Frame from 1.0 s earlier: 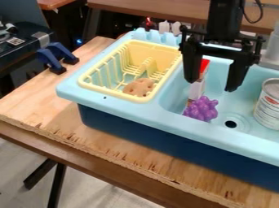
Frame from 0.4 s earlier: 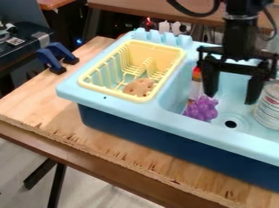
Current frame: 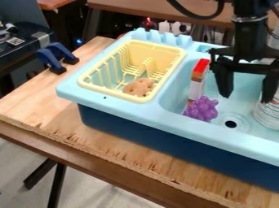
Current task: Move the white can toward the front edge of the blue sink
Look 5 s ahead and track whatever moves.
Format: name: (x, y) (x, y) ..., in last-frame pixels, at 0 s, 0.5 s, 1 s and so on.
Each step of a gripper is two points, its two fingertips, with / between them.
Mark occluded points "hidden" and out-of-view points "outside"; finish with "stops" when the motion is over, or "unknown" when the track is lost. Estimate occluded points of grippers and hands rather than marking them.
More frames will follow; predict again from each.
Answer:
white can: (271, 104) (271, 104) (271, 104) (271, 104) (271, 104) (270, 106) (268, 115) (266, 127) (266, 134) stops
black robot gripper: (226, 97)/(265, 103) (243, 83)/(277, 90) (246, 84)/(277, 91) (246, 89)/(277, 96) (249, 91)/(277, 99) (246, 100)/(277, 107) (242, 111)/(277, 117) (237, 128)/(277, 133) (234, 136)/(277, 142) (222, 114)/(268, 121) (224, 95)/(270, 102)

